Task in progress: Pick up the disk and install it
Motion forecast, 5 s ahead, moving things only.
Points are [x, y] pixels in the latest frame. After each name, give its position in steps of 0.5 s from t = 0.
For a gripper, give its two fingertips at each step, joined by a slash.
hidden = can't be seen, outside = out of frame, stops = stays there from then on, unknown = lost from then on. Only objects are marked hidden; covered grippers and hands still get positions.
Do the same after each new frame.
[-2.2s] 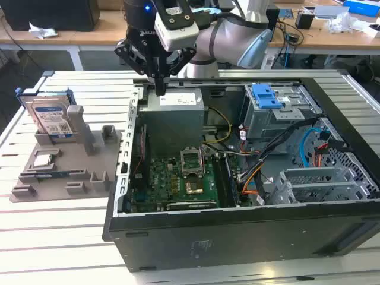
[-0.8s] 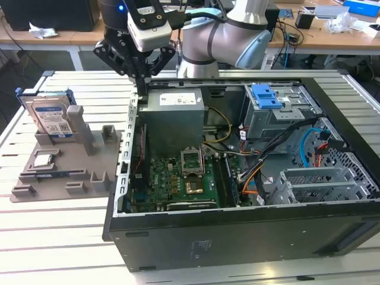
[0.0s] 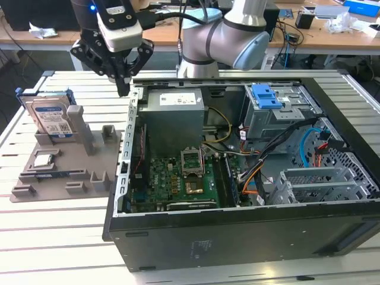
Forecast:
black two-finger gripper: [122, 96]/[126, 96] [109, 96]/[113, 96] [96, 97]/[100, 96] [84, 97]/[88, 96] [72, 97]/[77, 96] [64, 97]/[68, 96] [55, 96]/[59, 96] [44, 94]/[48, 94] [33, 92]/[37, 91] [23, 89]/[27, 88] [19, 88]/[23, 87]

